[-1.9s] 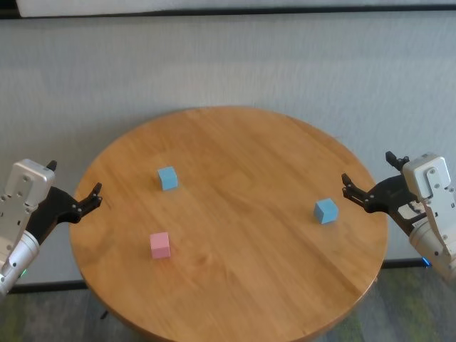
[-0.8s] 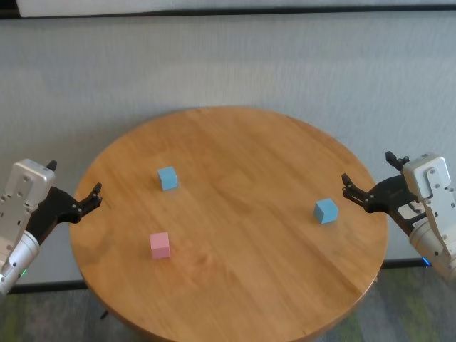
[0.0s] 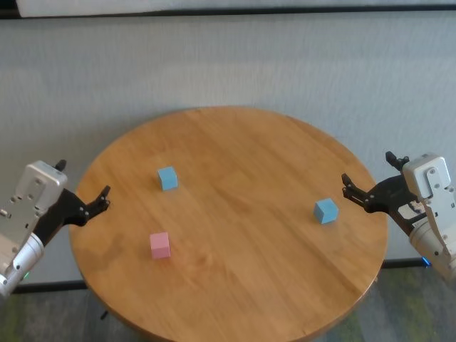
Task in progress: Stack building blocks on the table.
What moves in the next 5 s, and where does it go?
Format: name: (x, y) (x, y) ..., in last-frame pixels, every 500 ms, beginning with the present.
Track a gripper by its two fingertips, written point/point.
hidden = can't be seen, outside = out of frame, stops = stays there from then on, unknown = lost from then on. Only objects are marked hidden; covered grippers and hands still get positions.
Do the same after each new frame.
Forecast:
pink cube: (160, 245) (160, 245) (160, 245) (160, 245) (160, 245) (160, 245) (160, 245) (160, 245) (160, 245) (164, 240) (172, 226)
robot's left gripper: (62, 165)/(103, 188) (89, 180)/(128, 205) (117, 201)/(154, 224) (134, 215)/(170, 238) (142, 221)/(176, 245) (143, 223)/(176, 247) (144, 226)/(178, 248) (144, 228)/(177, 249) (147, 230)/(176, 249) (152, 232)/(173, 246) (153, 228)/(172, 241)

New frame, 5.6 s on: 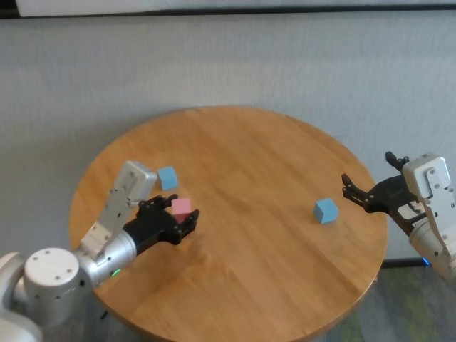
pink cube: (182, 210) (196, 214) (211, 217) (226, 221) stops
robot's left gripper: (172, 202)/(191, 215) (200, 195)/(217, 210) (215, 204)/(231, 219) (220, 208)/(236, 223) (219, 207)/(236, 223) (199, 184)/(225, 205) (139, 157)/(174, 180) (107, 157)/(143, 180) (110, 157)/(146, 180) (113, 157)/(149, 180) (114, 157)/(150, 180)
robot's right gripper: (343, 178)/(382, 158) (343, 178)/(382, 158) (343, 178)/(382, 158) (343, 178)/(382, 158) (343, 178)/(382, 158) (343, 178)/(382, 158) (343, 178)/(382, 158) (338, 186)/(376, 165) (324, 208)/(361, 188) (319, 214)/(355, 198) (315, 212)/(352, 199)

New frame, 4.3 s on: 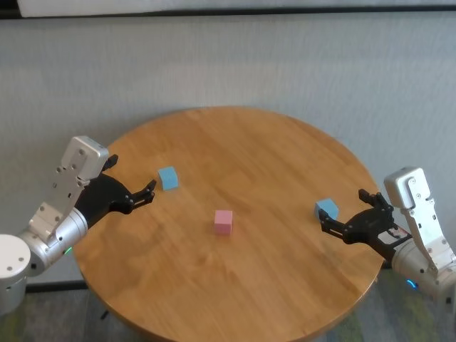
blue cube: (326, 211) (326, 211) (326, 211) (326, 211) (326, 211) (326, 211) (325, 211) (323, 211) (321, 210) (310, 208) (276, 207)
robot's right gripper: (320, 214)/(356, 196) (317, 212)/(353, 199) (311, 210)/(347, 199) (306, 211)/(342, 199) (305, 213)/(341, 202) (305, 216)/(341, 205) (304, 217)/(340, 206) (306, 213)/(336, 204) (310, 210)/(328, 205) (300, 207)/(313, 203) (264, 210)/(277, 204)

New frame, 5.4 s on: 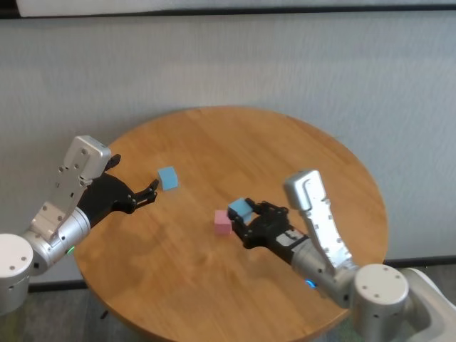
blue cube: (240, 210) (232, 209) (224, 207) (218, 205) (217, 203) stops
robot's right gripper: (233, 214)/(245, 207) (216, 215)/(228, 207) (211, 212)/(223, 204) (208, 208)/(220, 201) (206, 206)/(219, 199) stops

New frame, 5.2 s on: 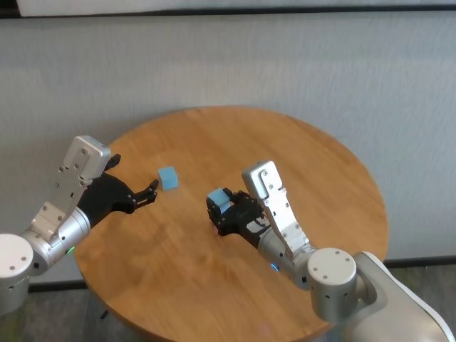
blue cube: (219, 200) (221, 203) (223, 205) stops
robot's left gripper: (115, 157)/(151, 180) (115, 157)/(151, 180) (115, 157)/(151, 180) (115, 157)/(151, 180) (115, 157)/(151, 180) (115, 157)/(151, 180) (115, 157)/(151, 180) (115, 158)/(151, 181) (113, 164)/(148, 186) (104, 167)/(139, 186) (107, 166)/(141, 184)
robot's right gripper: (206, 204)/(219, 197) (209, 208)/(222, 201) (211, 211)/(224, 203) (211, 211)/(224, 203) (209, 210)/(229, 198) (210, 194)/(243, 178) (247, 159)/(284, 148) (280, 149)/(317, 139) stops

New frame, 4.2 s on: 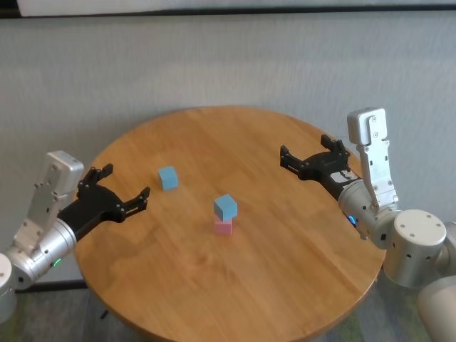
robot's left gripper: (110, 167)/(145, 188) (104, 168)/(138, 186) (112, 165)/(146, 182) (126, 163)/(159, 180) (132, 169)/(164, 185) (138, 170)/(169, 186) (143, 169)/(174, 185) stops

